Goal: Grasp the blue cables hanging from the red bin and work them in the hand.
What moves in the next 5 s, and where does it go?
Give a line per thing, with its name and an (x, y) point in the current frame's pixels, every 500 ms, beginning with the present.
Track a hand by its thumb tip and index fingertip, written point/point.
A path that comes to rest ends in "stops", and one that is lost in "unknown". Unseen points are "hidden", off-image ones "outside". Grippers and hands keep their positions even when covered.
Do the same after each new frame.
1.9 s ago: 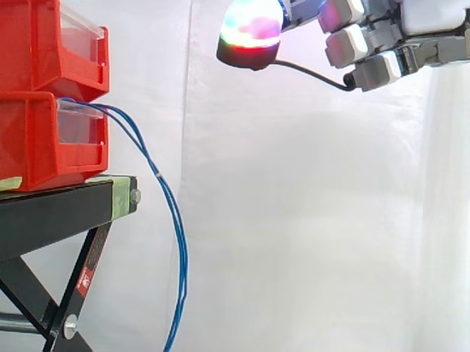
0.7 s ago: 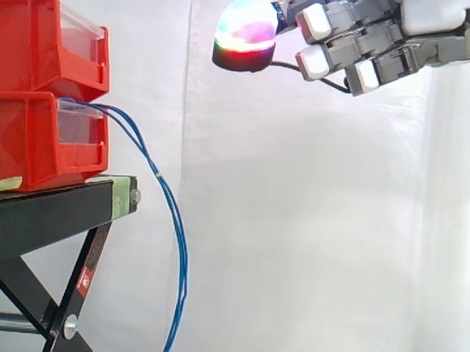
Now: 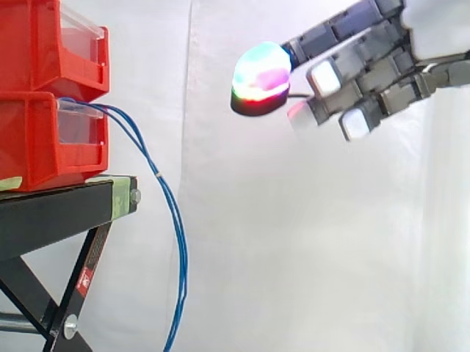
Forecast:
five-fingered robot hand: (342, 0)/(240, 84) (399, 79)/(283, 198) (345, 83)/(259, 179) (303, 101)/(231, 182) (276, 110)/(212, 187) (237, 133)/(179, 211) (216, 110)/(158, 192) (223, 87)/(165, 173) (232, 98)/(180, 182) (223, 115)/(175, 192) (190, 166)/(146, 233)

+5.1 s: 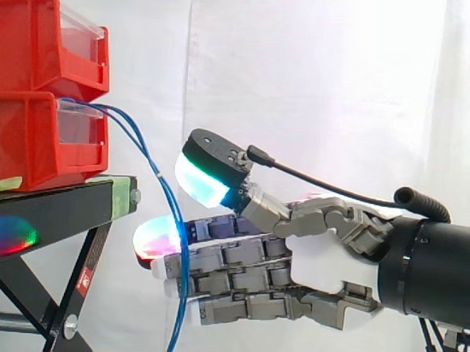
bundle of blue cables: (170, 194) (165, 194) (154, 195) (153, 197) (148, 198) (148, 198) (155, 197) (172, 194) (195, 191) (220, 186) (238, 184)
five-fingered robot hand: (183, 178)/(140, 243) (167, 180)/(127, 244) (124, 143)/(92, 213) (117, 182)/(87, 246) (103, 226)/(72, 287) (100, 240)/(66, 304) (98, 235)/(62, 304) (97, 217)/(56, 297) (106, 186)/(63, 275) (135, 150)/(92, 241) (166, 151)/(129, 237)

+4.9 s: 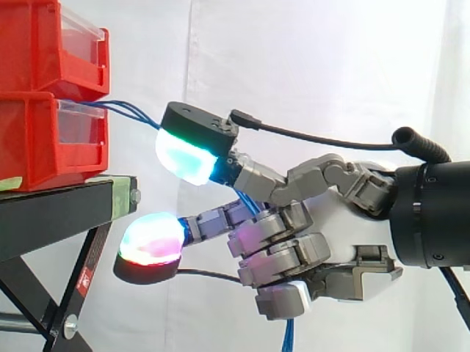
bundle of blue cables: (236, 186) (248, 178) (275, 162) (281, 155) (278, 148) stops
five-fingered robot hand: (162, 154)/(126, 243) (179, 137)/(139, 215) (205, 116)/(171, 191) (210, 106)/(176, 182) (205, 93)/(167, 170) (201, 86)/(163, 165) (201, 87)/(163, 166) (200, 89)/(163, 166) stops

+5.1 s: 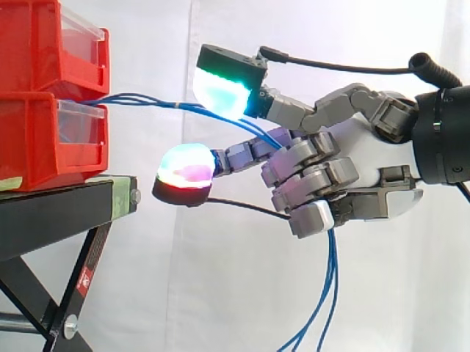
bundle of blue cables: (276, 144) (276, 144) (276, 144) (278, 143) (288, 136) (296, 124) (292, 101) (270, 67) (267, 63) (272, 73) (269, 67)
five-fingered robot hand: (200, 92)/(164, 166) (200, 92)/(164, 166) (200, 92)/(165, 165) (203, 94)/(175, 160) (218, 100)/(199, 160) (225, 96)/(213, 154) (215, 69)/(206, 127) (195, 34)/(187, 87) (192, 34)/(186, 81) (193, 67)/(192, 88) (189, 54)/(190, 80)

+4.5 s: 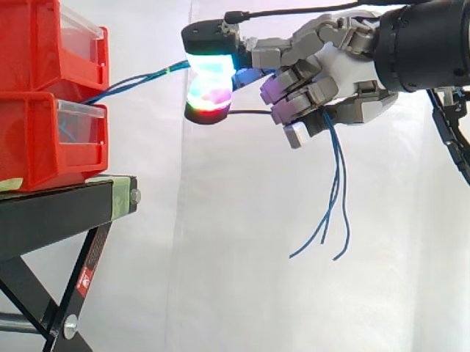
bundle of blue cables: (272, 73) (269, 67) (266, 60) (256, 41) (257, 42) (258, 45) (261, 53) (263, 59) stops
five-fingered robot hand: (193, 67)/(192, 88) (189, 54)/(190, 80) (186, 42)/(188, 72) (175, 18)/(178, 53) (175, 29)/(176, 55) (175, 37)/(173, 61) (173, 44)/(169, 70) (172, 50)/(166, 77) (172, 56)/(167, 82) (172, 60)/(167, 86) (171, 60)/(160, 89)

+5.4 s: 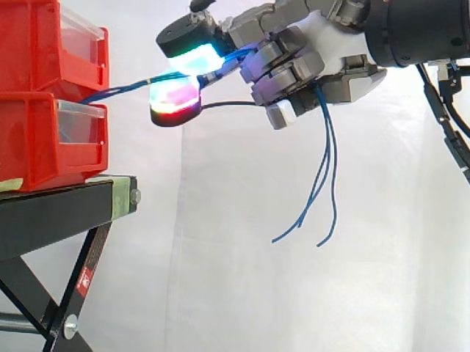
bundle of blue cables: (259, 59) (250, 49) (254, 49) (252, 49) (251, 50) (252, 46) (253, 44) (252, 43) (251, 41) (250, 43) (252, 46)
five-fingered robot hand: (175, 67)/(155, 93) (170, 56)/(145, 83) (170, 60)/(144, 84) (170, 61)/(144, 83) (170, 62)/(143, 82) (158, 31)/(141, 77) (151, 11)/(138, 74) (150, 10)/(136, 73) (149, 11)/(136, 71) (148, 21)/(140, 69) (150, 31)/(145, 70)

